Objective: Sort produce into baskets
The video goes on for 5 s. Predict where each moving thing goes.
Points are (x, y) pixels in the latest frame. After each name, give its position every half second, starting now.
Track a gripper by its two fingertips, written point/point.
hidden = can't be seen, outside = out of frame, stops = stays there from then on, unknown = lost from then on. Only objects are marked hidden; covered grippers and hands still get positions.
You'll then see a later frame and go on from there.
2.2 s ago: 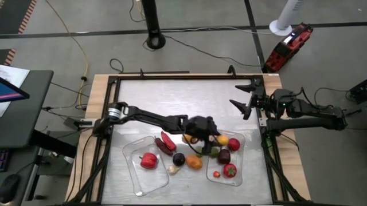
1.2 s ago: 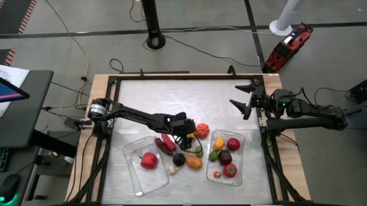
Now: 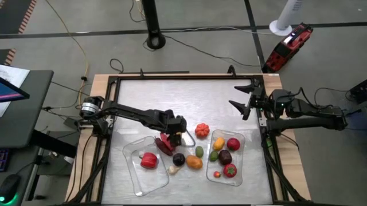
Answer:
yellow lemon-shaped fruit: (175, 136) (175, 137) (175, 137) (190, 134) (216, 144) (221, 149) stops
small orange pumpkin: (202, 130) (202, 130) (202, 130) (202, 130) (202, 130) (202, 130) (202, 130) (202, 130) (202, 130) (196, 131) (190, 132)
robot's left gripper: (177, 126)/(179, 136) (173, 128)/(178, 138) (174, 127)/(177, 136) (189, 130)/(190, 137) (213, 140)/(213, 149) (217, 142)/(216, 155) (204, 138)/(202, 150) (205, 125)/(205, 137) (206, 122)/(206, 136) (203, 124)/(203, 136) (184, 137)/(184, 150)

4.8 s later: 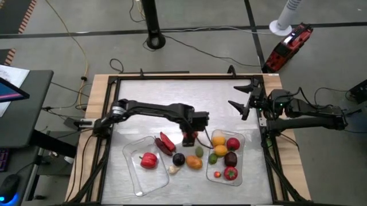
small orange pumpkin: (190, 132) hidden hidden hidden hidden (149, 150) stops
red chili pepper: (167, 141) (167, 141) (167, 141) (167, 141) (167, 141) (167, 141) (167, 141) (167, 141) (167, 141) (191, 140) (210, 140)
robot's left gripper: (192, 129)/(191, 141) (162, 142)/(162, 156) (150, 147)/(151, 164) (157, 138)/(160, 155) (178, 136)/(177, 152) (176, 134)/(175, 147) (172, 133)/(169, 146) (169, 132)/(165, 144) (170, 135)/(167, 141) (180, 133)/(179, 136) (219, 137)/(218, 141)

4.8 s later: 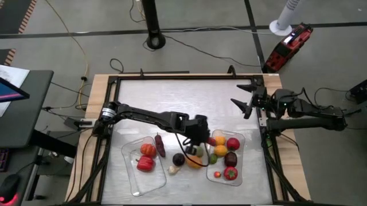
red chili pepper: (206, 139) (215, 142) (224, 145) stops
robot's left gripper: (206, 137)/(205, 141) (225, 138)/(224, 142) (227, 136)/(224, 147) (201, 148)/(198, 157) (199, 152)/(196, 166) (199, 156)/(194, 170) (195, 157)/(192, 165) (194, 151)/(191, 161) (179, 148)/(177, 160) (215, 142)/(212, 154) (192, 161)/(188, 171)

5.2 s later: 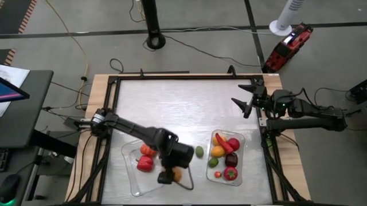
orange-brown potato: (174, 173) (150, 168) (156, 174) (159, 177) stops
robot's left gripper: (175, 169)/(172, 179) (153, 158)/(154, 171) (177, 143)/(177, 157) (209, 131)/(208, 143) (206, 135)/(203, 146) (211, 141)/(208, 150) (192, 127)/(191, 136) (181, 120)/(183, 129) (180, 122)/(181, 131) (180, 123)/(181, 132) (190, 129)/(190, 141)
robot's right gripper: (231, 98)/(238, 86) (231, 99)/(238, 86) (231, 98)/(238, 86) (231, 99)/(238, 86) (225, 127)/(228, 115) (231, 147)/(234, 134) (227, 153)/(232, 140) (225, 153)/(229, 141) (226, 152)/(228, 144) (225, 149)/(227, 143) (211, 149)/(212, 142)

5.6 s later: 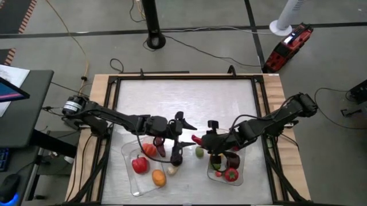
red chili pepper: (202, 142) (200, 141) (199, 136) (158, 141) (152, 153) (147, 159) stops
robot's left gripper: (197, 130)/(196, 143) (198, 134)/(197, 140) (196, 132)/(196, 135) (161, 137)/(160, 140) (147, 147)/(147, 154) (162, 134)/(165, 143) (167, 133)/(168, 140) (172, 133)/(168, 140) (167, 135)/(163, 141) (165, 136)/(160, 142) (163, 137)/(158, 143)
robot's right gripper: (201, 147)/(201, 139) (197, 147)/(197, 139) (201, 145)/(201, 131) (215, 136)/(216, 122) (215, 133)/(218, 120) (218, 121)/(222, 109) (215, 110)/(220, 98) (216, 106)/(221, 95) stops

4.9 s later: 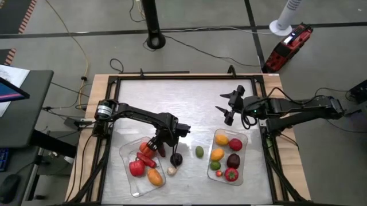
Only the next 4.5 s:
robot's left gripper: (163, 137)/(158, 143) (167, 136)/(162, 141) (179, 122)/(173, 128) (171, 131)/(166, 137) (171, 130)/(166, 135) (169, 130)/(166, 133) (166, 138)/(165, 142) (155, 152)/(154, 159) (169, 142)/(168, 149) (182, 159)/(180, 166)

